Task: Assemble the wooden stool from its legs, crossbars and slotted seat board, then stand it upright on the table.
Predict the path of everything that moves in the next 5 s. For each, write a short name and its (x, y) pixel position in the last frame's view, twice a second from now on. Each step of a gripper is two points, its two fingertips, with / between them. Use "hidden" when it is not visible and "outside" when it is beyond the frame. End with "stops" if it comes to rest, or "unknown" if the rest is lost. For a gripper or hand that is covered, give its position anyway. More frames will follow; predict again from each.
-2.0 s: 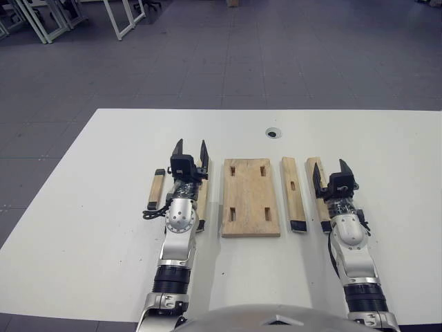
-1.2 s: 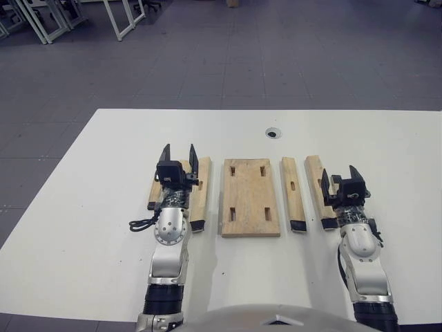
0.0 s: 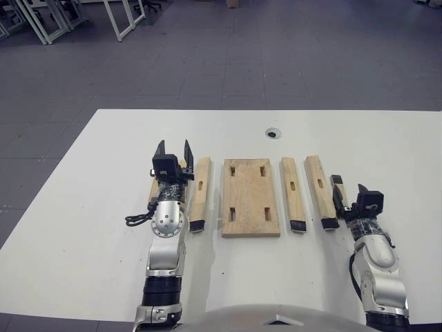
short wooden crossbar with black ends: (340, 196) (340, 196) (341, 196) (315, 172) (289, 147) (264, 142) (260, 149) (247, 148) (212, 145) (168, 167) (166, 173)
left gripper: (164, 140)/(186, 140) (163, 145)/(185, 145) (163, 145)/(185, 145) (195, 136)/(211, 134) (226, 127)/(238, 124) (241, 116)/(258, 115) (235, 123)/(252, 123) (222, 125)/(234, 129) (188, 123)/(199, 127) (154, 146)/(164, 152) (151, 151)/(161, 156)
right gripper: (335, 185)/(359, 184) (339, 200)/(362, 201) (338, 200)/(356, 200) (315, 180)/(330, 176) (292, 159)/(304, 151) (267, 154)/(276, 143) (265, 160)/(273, 149) (271, 163)/(280, 149) (277, 164)/(291, 145) (291, 166)/(308, 152) (291, 170)/(307, 156)

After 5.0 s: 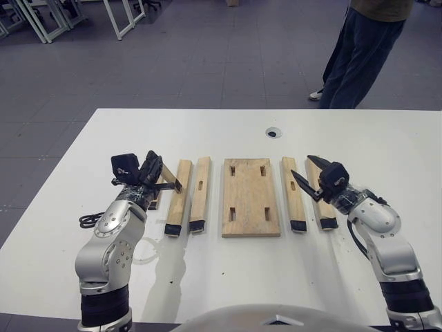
short wooden crossbar with black ends: (166, 173) (167, 173) (168, 167) (166, 162) (165, 165) stops
left gripper: (151, 151)/(161, 156) (154, 150)/(163, 157) (156, 144)/(165, 151) (153, 142)/(164, 148) (155, 156)/(168, 160) (156, 169)/(172, 172) (150, 128)/(167, 129) (147, 114)/(165, 114) (145, 139)/(166, 141) (150, 181)/(171, 185) (161, 207)/(180, 208)
right gripper: (291, 170)/(307, 156) (291, 170)/(307, 156) (291, 172)/(307, 157) (291, 174)/(307, 159) (291, 174)/(307, 160) (291, 174)/(307, 160) (289, 174)/(305, 160) (287, 174)/(304, 161) (288, 176)/(304, 163) (288, 177)/(305, 165) (291, 175)/(308, 163)

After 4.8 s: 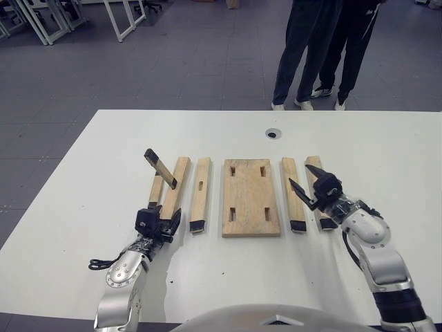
short wooden crossbar with black ends: (161, 169) (169, 165) (228, 110) (276, 88) (281, 98) (281, 103) (282, 118) (283, 136) (283, 133) (268, 123) (251, 128)
wooden leg with black tip: (175, 193) (177, 191) (255, 138) (311, 122) (313, 135) (311, 141) (311, 151) (311, 163) (313, 156) (295, 140) (280, 138)
wooden leg with black tip: (200, 194) (200, 194) (200, 194) (200, 194) (200, 194) (200, 194) (200, 194) (200, 194) (198, 194) (188, 193) (187, 193)
slotted wooden seat board: (250, 197) (250, 197) (250, 197) (250, 197) (250, 197) (250, 197) (250, 197) (250, 197) (240, 202) (226, 198) (224, 197)
left gripper: (161, 206)/(180, 208) (162, 207)/(179, 207) (219, 173)/(232, 173) (260, 160)/(271, 164) (258, 167)/(271, 173) (257, 163)/(264, 170) (247, 173)/(249, 188) (233, 187)/(234, 211) (217, 192)/(217, 217) (199, 182)/(198, 208) (201, 181)/(201, 202)
right gripper: (289, 178)/(305, 165) (294, 172)/(312, 160) (297, 150)/(292, 149) (291, 138)/(273, 142) (282, 149)/(273, 149) (281, 154)/(275, 153) (282, 164)/(278, 162) (283, 177)/(283, 173) (282, 173)/(285, 167) (270, 158)/(275, 152) (259, 160)/(265, 149)

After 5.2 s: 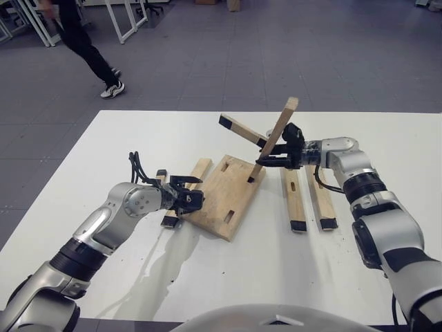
short wooden crossbar with black ends: (244, 131) (253, 142) (252, 146) (258, 142) (264, 140) (266, 141) (266, 141) (269, 142) (272, 143) (271, 140) (257, 127)
wooden leg with black tip: (275, 138) (284, 148) (284, 151) (288, 148) (294, 147) (297, 148) (297, 148) (300, 149) (302, 151) (301, 148) (285, 131)
slotted wooden seat board: (225, 197) (237, 203) (239, 205) (241, 206) (245, 206) (247, 207) (247, 207) (248, 207) (250, 207) (250, 203) (245, 190)
left gripper: (203, 181)/(204, 200) (213, 188)/(216, 206) (214, 190)/(218, 207) (216, 190)/(221, 208) (220, 189)/(223, 208) (221, 190)/(224, 209) (221, 191)/(224, 210) (221, 190)/(225, 208) (220, 190)/(226, 206) (217, 188)/(226, 202) (207, 181)/(225, 193)
right gripper: (256, 162)/(262, 149) (265, 172)/(270, 159) (264, 174)/(270, 163) (268, 171)/(275, 162) (283, 179)/(292, 166) (287, 131)/(303, 118) (280, 39)/(305, 33) (299, 85)/(326, 81) (318, 131)/(347, 130) (329, 176)/(358, 176) (316, 207)/(340, 208)

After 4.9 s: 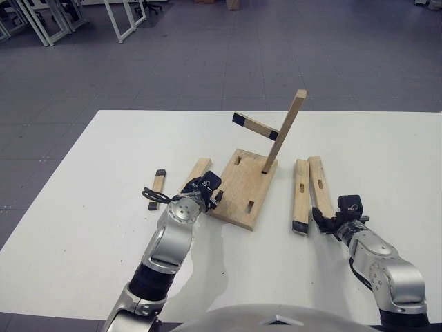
wooden leg with black tip: (301, 197) (301, 197) (301, 197) (308, 196) (311, 196) stops
wooden leg with black tip: (320, 193) (334, 188) (378, 31) (323, 48) (278, 76) (257, 107) (244, 123) (238, 131) (217, 127) (196, 123) (194, 131)
slotted wooden seat board: (243, 189) (251, 193) (251, 193) (261, 193) (268, 193) (268, 193) (268, 193) (268, 193) (268, 193) (268, 193) (270, 197)
left gripper: (205, 180)/(222, 192) (215, 187)/(235, 199) (204, 185)/(224, 197) (233, 187)/(251, 203) (249, 169)/(264, 183) (253, 138)/(264, 140) (265, 136)/(277, 136) (256, 143)/(268, 144) (233, 136)/(246, 140) (210, 130)/(223, 135) (205, 137)/(219, 144)
right gripper: (313, 207)/(338, 210) (330, 203)/(347, 204) (363, 73)/(390, 77) (317, 93)/(341, 93) (288, 124)/(306, 120) (287, 161)/(297, 152) (281, 174)/(290, 162) (280, 180)/(288, 167) (284, 189)/(292, 174) (288, 199)/(296, 181) (293, 210)/(292, 190)

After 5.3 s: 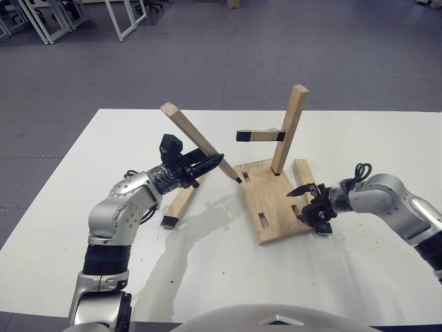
short wooden crossbar with black ends: (261, 136) (263, 145) (265, 144) (263, 145) (261, 146) (263, 146) (267, 146) (271, 146) (273, 144) stops
wooden leg with black tip: (289, 129) (293, 137) (294, 137) (292, 137) (290, 137) (292, 136) (294, 134) (299, 133) (303, 130) stops
wooden leg with black tip: (312, 196) (314, 196) (314, 196) (314, 196) (314, 196) (315, 196) (316, 196) (317, 195) (320, 194) stops
wooden leg with black tip: (201, 142) (218, 153) (222, 151) (225, 153) (227, 153) (230, 151) (235, 148) (242, 148) (246, 144) stops
slotted wooden seat board: (272, 201) (277, 210) (277, 210) (277, 211) (277, 212) (278, 210) (280, 207) (282, 206) (284, 202) stops
left gripper: (209, 147)/(224, 155) (223, 156)/(238, 165) (230, 155)/(240, 164) (235, 158)/(241, 169) (236, 159)/(243, 171) (239, 157)/(245, 169) (243, 154)/(249, 166) (248, 154)/(254, 166) (251, 151)/(257, 162) (249, 149)/(257, 161) (240, 147)/(251, 160)
right gripper: (297, 217)/(287, 195) (304, 226)/(290, 208) (304, 226)/(290, 208) (303, 226)/(292, 206) (294, 192)/(291, 167) (269, 158)/(272, 133) (240, 139)/(243, 118) (246, 132)/(252, 110) (255, 112)/(266, 89) (285, 100)/(303, 78) (340, 89)/(367, 71)

